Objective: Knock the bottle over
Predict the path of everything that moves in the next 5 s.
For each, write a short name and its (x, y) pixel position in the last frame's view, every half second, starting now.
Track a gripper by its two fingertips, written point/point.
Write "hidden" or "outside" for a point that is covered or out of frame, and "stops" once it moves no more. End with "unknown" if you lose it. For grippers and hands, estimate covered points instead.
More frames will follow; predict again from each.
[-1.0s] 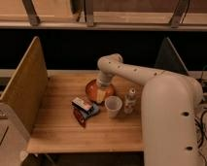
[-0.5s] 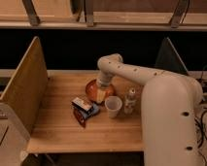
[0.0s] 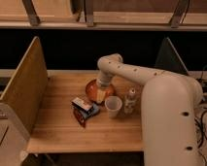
robot's right gripper: (97, 103)/(97, 86) (97, 103)/(97, 86) (97, 103)/(97, 86) (95, 100)/(94, 84) (89, 101)/(86, 82) (96, 113)/(96, 93) (104, 120)/(108, 99) (114, 122)/(121, 101) (118, 123)/(126, 103) (124, 127)/(134, 109) (124, 122)/(133, 105)

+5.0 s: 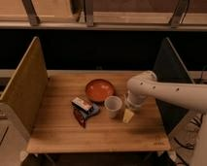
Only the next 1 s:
clear plastic bottle: (129, 101) (118, 88) (111, 85)
robot's right gripper: (124, 122)/(133, 105) (120, 109)/(124, 90) (122, 97)/(125, 77)

